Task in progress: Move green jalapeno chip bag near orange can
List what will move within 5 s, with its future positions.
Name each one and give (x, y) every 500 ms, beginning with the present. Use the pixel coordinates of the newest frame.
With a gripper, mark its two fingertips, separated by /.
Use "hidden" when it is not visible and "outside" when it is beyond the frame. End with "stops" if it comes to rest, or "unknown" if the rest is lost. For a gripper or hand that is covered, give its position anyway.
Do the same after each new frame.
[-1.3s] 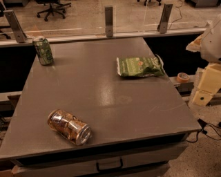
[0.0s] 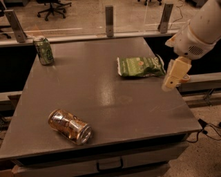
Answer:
green jalapeno chip bag: (140, 67) (140, 67) (140, 67) (140, 67) (139, 66) (138, 63) (138, 63) (123, 68) (108, 75) (98, 85) (92, 93)
robot gripper: (165, 90)/(166, 44) (158, 85)/(161, 47) (150, 81)/(156, 50) (145, 76)/(151, 55) (145, 69)/(146, 62) (144, 62)/(145, 58) (144, 60)/(145, 56) (131, 66)/(132, 61) (118, 72)/(118, 67) (109, 82)/(109, 76) (103, 88)/(103, 82)

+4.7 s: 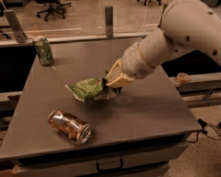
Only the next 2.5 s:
green jalapeno chip bag: (95, 89) (92, 95) (90, 102) (90, 102) (95, 102) (95, 102)
orange can: (69, 127) (69, 127) (68, 129) (67, 129) stops
robot gripper: (106, 85)/(106, 78) (103, 92)/(102, 80) (103, 104)/(100, 75) (112, 105)/(107, 61) (124, 94)/(122, 48) (150, 65)/(161, 19)

